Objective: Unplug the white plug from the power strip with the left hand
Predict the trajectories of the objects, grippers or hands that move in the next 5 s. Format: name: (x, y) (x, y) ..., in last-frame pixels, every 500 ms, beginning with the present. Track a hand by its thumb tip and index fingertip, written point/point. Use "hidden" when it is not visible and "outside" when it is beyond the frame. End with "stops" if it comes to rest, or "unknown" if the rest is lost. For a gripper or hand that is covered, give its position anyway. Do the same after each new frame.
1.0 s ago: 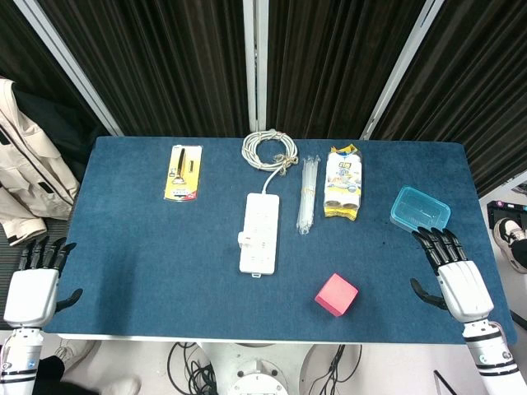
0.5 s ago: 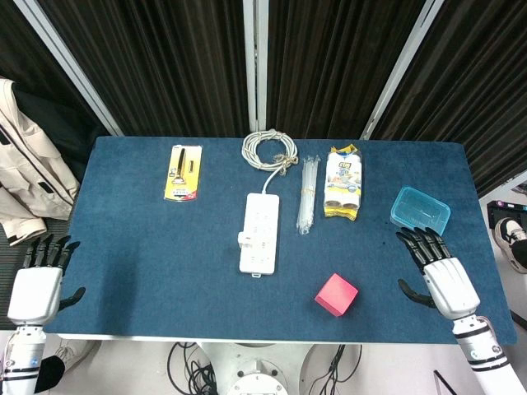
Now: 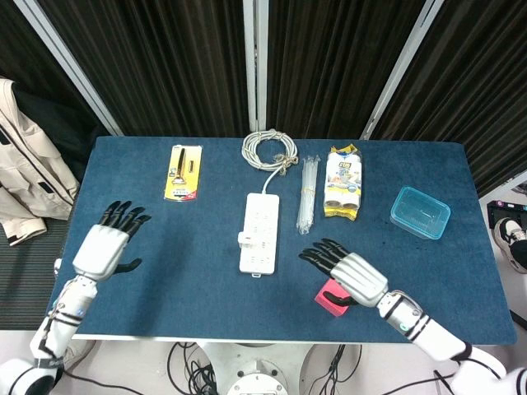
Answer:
white plug: (246, 239) (246, 239) (250, 239) (254, 238) (254, 237) (256, 236) (256, 234) (255, 233) (255, 232) (253, 228) (249, 221)
left robot hand: (140, 261)/(150, 217) (216, 246)/(234, 216) (240, 250)/(256, 226) (246, 251)/(263, 231) (251, 249)/(265, 233) (255, 247)/(266, 234) (256, 245)/(266, 232) (256, 243)/(266, 229) (256, 242)/(264, 227) (254, 238)/(262, 223) (250, 231)/(259, 216)
right robot hand: (324, 293)/(300, 255) (287, 290)/(259, 262) (282, 290)/(256, 264) (281, 291)/(255, 266) (280, 290)/(255, 266) (279, 288)/(254, 265) (279, 287)/(254, 265) (279, 287)/(255, 264) (280, 286)/(256, 264) stops

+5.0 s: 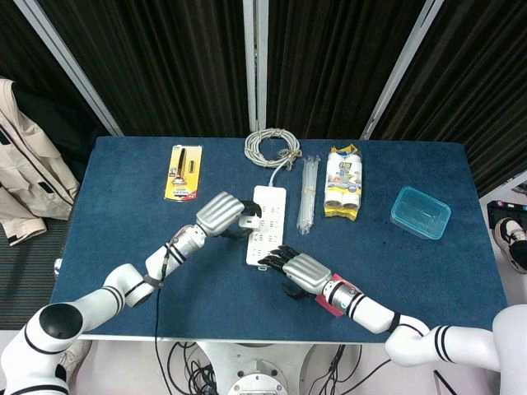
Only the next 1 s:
white plug: (249, 221) (209, 211) (197, 208)
left robot hand: (250, 231)/(259, 216) (211, 220)/(217, 203) (156, 225)/(158, 181)
right robot hand: (282, 285)/(259, 262) (287, 276)/(261, 251) (349, 264)/(338, 215)

